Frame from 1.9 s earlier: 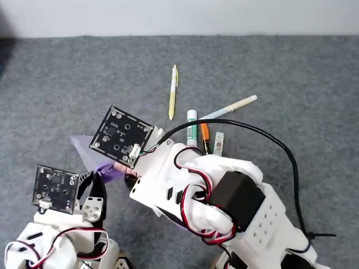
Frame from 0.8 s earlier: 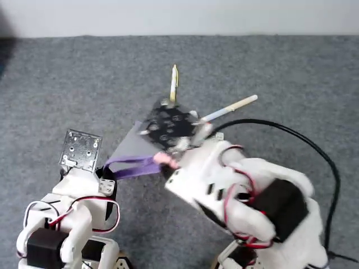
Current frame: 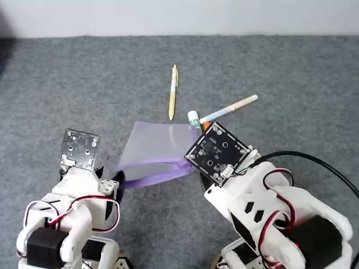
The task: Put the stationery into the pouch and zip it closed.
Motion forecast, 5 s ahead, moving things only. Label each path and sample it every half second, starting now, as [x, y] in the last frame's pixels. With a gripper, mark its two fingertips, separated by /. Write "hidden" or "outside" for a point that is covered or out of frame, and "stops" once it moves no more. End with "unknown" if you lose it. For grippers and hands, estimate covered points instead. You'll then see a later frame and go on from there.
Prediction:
purple mesh zipper pouch: [159, 152] [161, 152] [152, 153] [142, 153] [143, 154] [143, 157] [144, 157] [144, 157] [144, 157] [144, 157] [144, 153]
green and white glue stick: [196, 130] [196, 130] [196, 130] [196, 130] [196, 130] [196, 130] [196, 130] [196, 130] [194, 131] [192, 121] [179, 113]
left gripper: [102, 166]/[122, 171] [107, 166]/[136, 171] [106, 165]/[123, 170] [104, 164]/[110, 168] [105, 164]/[111, 168] [103, 164]/[109, 168] [104, 164]/[109, 168] [104, 164]/[109, 168] [104, 164]/[109, 168] [104, 164]/[109, 168] [104, 158]/[110, 161]
right gripper: [202, 170]/[207, 163] [203, 170]/[208, 164] [199, 162]/[204, 155] [195, 153]/[200, 147] [206, 152]/[211, 146] [220, 152]/[240, 146] [195, 117]/[216, 112] [182, 126]/[203, 119] [184, 130]/[200, 125] [183, 118]/[197, 114] [170, 111]/[185, 106]

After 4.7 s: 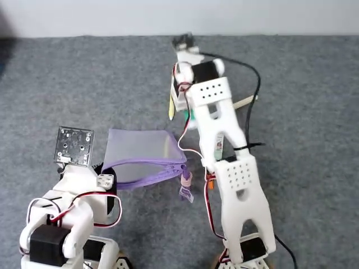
purple mesh zipper pouch: [144, 157] [144, 151] [144, 144] [144, 143] stops
green and white glue stick: [191, 114] [172, 112] [152, 110] [137, 101] [144, 111] [127, 122] hidden hidden hidden hidden hidden
left gripper: [104, 164]/[109, 168] [105, 154]/[110, 157] [105, 144]/[111, 146] [105, 142]/[111, 143] [105, 142]/[111, 143] [106, 142]/[112, 144] [107, 142]/[113, 144] [108, 143]/[114, 145] stops
right gripper: [182, 110]/[196, 106] [162, 112]/[178, 106] [142, 114]/[161, 105] [125, 106]/[145, 98] [132, 115]/[151, 108] [117, 127]/[132, 115] [159, 118]/[177, 111] [202, 109]/[222, 106] [215, 129]/[234, 127] [214, 138]/[231, 136] [211, 140]/[228, 138]

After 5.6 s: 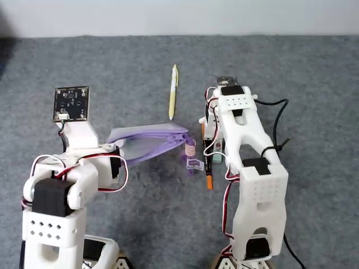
mint green eraser: [218, 149] [222, 140] [188, 135] [155, 129] [134, 141] [141, 140] [143, 139] [142, 141] [135, 142] [134, 141] [132, 140]
right gripper: [212, 143]/[223, 142] [215, 133]/[228, 132] [180, 134]/[195, 127] [145, 134]/[163, 123] [124, 143]/[138, 129] [133, 142]/[149, 122] [137, 139]/[151, 124] [146, 153]/[159, 143] [149, 158]/[153, 154] [169, 143]/[179, 140] [190, 129]/[205, 126]

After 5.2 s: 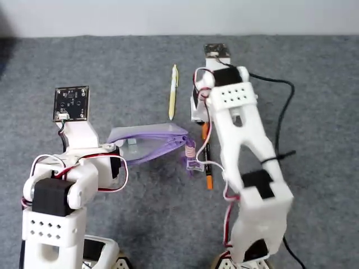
orange and black marker: [208, 155] [208, 153] [209, 150] [209, 147] [193, 143] [177, 138] [162, 133] [154, 128] [146, 123] [143, 125] [152, 136]
right gripper: [198, 123]/[215, 120] [199, 122]/[214, 120] [200, 122]/[213, 119] [201, 121]/[211, 119] [184, 117]/[197, 114] [168, 113]/[183, 109] [152, 110]/[168, 104] [140, 108]/[154, 101] [128, 106]/[140, 97] [124, 111]/[135, 101] [137, 128]/[149, 117]

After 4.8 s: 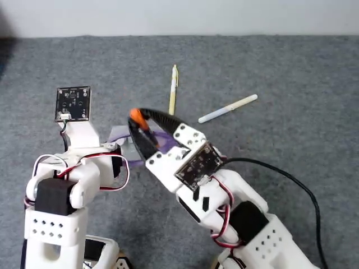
orange and black marker: [146, 131] [161, 144] [140, 138] stops
blue and cream pen: [228, 109] [228, 109] [228, 109] [228, 109] [228, 109] [228, 109] [234, 115] [238, 121] [225, 122] [208, 123] [185, 143]
right gripper: [130, 118]/[141, 110] [148, 143]/[162, 128] [176, 99]/[183, 95] [214, 97]/[227, 97] [231, 98]/[248, 101] [235, 98]/[250, 105] [241, 99]/[251, 105] [242, 98]/[251, 102] [225, 97]/[235, 99] [203, 98]/[215, 98] [176, 116]/[188, 113]

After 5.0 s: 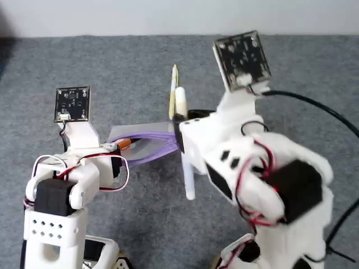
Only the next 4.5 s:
blue and cream pen: [185, 143] [160, 118] [144, 118] [155, 138] [146, 138] [146, 138] [146, 138] [146, 139] stops
right gripper: [176, 116]/[188, 113] [152, 99]/[165, 94] [129, 109]/[140, 100] [144, 139]/[155, 127] [155, 122]/[165, 109] [176, 90]/[183, 84] [176, 92]/[191, 89] [166, 102]/[183, 99] [163, 111]/[178, 107] [167, 114]/[177, 112]

